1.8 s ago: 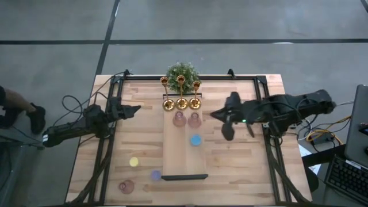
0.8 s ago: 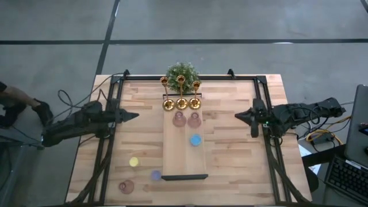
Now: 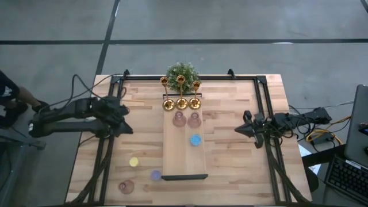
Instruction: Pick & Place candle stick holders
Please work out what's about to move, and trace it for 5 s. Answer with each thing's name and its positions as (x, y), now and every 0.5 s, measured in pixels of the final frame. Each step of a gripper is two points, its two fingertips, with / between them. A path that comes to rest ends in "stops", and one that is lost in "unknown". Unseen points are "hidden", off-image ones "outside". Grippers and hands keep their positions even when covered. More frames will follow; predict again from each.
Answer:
yellow candle: (134, 162) (134, 162) (134, 162) (134, 162) (134, 162) (134, 162) (134, 162) (129, 158) (148, 150) (167, 142) (180, 138)
robot's left gripper: (133, 130)/(134, 133) (131, 139)/(131, 143) (133, 146)/(133, 151) (137, 151)/(136, 156) (138, 154)/(137, 159) (138, 155)/(137, 159) (137, 158)/(137, 158) (134, 156)/(134, 156) (140, 146)/(140, 146) (166, 134)/(166, 134) (178, 131)/(178, 131)

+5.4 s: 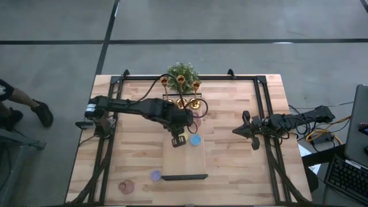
purple candle: (156, 175) (156, 175) (156, 175) (156, 175) (156, 175) (156, 175) (156, 175) (155, 175) (144, 168) (145, 154) (162, 140)
robot's left gripper: (181, 129)/(181, 130) (180, 130)/(180, 131) (158, 125)/(159, 131) (151, 140)/(152, 147) (149, 158)/(150, 165) (155, 163)/(155, 170) (155, 164)/(155, 171) (155, 166)/(155, 169) (149, 165)/(149, 165) (141, 148)/(141, 148) (163, 129)/(163, 129)

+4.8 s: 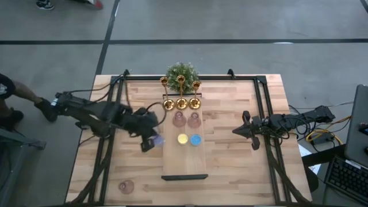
purple candle: (157, 140) (169, 140) stops
pink glass candlestick holder: (127, 187) (127, 187) (127, 187) (127, 187) (127, 187) (127, 187) (126, 187) (124, 184) (120, 173) (121, 156) hidden
robot's left gripper: (156, 133)/(156, 133) (168, 133)/(168, 133) (171, 132)/(171, 134) (147, 132)/(147, 136) (123, 167)/(122, 172) (122, 181)/(121, 186) (122, 188)/(120, 193) (123, 184)/(123, 186) (125, 165)/(125, 166) (126, 153)/(126, 154) (131, 139)/(131, 139)

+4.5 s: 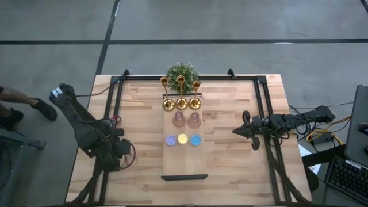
robot's left gripper: (126, 153)/(126, 154) (131, 139)/(131, 139) (136, 135)/(136, 135) (147, 143)/(147, 147) (155, 128)/(156, 136) (161, 120)/(162, 127) (162, 123)/(164, 127) (162, 129)/(165, 130) (163, 129)/(167, 128) (162, 133)/(165, 133) (158, 139)/(162, 139)
robot's right gripper: (232, 132)/(232, 132) (232, 132)/(232, 132) (232, 132)/(232, 132) (232, 132)/(232, 132) (232, 132)/(232, 132) (232, 132)/(232, 132) (232, 132)/(232, 132) (231, 124)/(231, 124) (232, 121)/(232, 121) (227, 134)/(227, 134) (221, 136)/(222, 133)

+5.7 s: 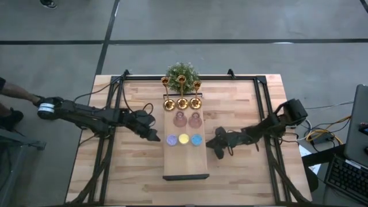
pink glass candlestick holder: hidden hidden hidden hidden hidden hidden hidden hidden hidden (150, 146) (143, 152)
robot's left gripper: (157, 138)/(161, 140) (156, 126)/(159, 130) (159, 125)/(160, 132) (153, 132)/(155, 137) (147, 140)/(150, 143) (149, 140)/(153, 141) (149, 140)/(153, 142) (149, 141)/(153, 142) (148, 130)/(151, 133) (145, 133)/(147, 137) (137, 145)/(141, 150)
robot's right gripper: (206, 148)/(207, 146) (210, 148)/(210, 148) (210, 150)/(210, 149) (204, 153)/(205, 152) (204, 148)/(204, 148) (198, 149)/(198, 149) (196, 150)/(196, 150) (196, 150)/(196, 150) (211, 149)/(212, 149) (218, 145)/(218, 145) (210, 148)/(210, 148)

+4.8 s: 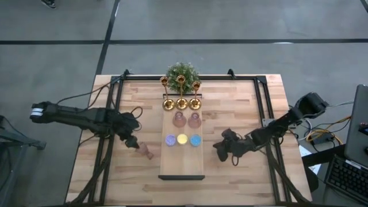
pink glass candlestick holder: (144, 151) (141, 155) (142, 152) (143, 148) (137, 139) (135, 116) (136, 111) (138, 110) (140, 109) stops
robot's left gripper: (136, 141)/(139, 147) (137, 151)/(140, 154) (142, 153)/(142, 153) (143, 150)/(143, 150) (135, 142)/(134, 142) (136, 119)/(135, 120) (140, 110)/(139, 110) (140, 110)/(138, 110) (136, 109)/(134, 109) (138, 110)/(136, 111) (142, 116)/(139, 117)
robot's right gripper: (213, 146)/(213, 146) (208, 154)/(208, 154) (209, 154)/(209, 154) (214, 150)/(214, 150) (212, 146)/(213, 146) (200, 128)/(200, 128) (169, 116)/(172, 111) (151, 115)/(155, 105) (140, 110)/(145, 100) (140, 109)/(143, 102) (141, 107)/(143, 101)

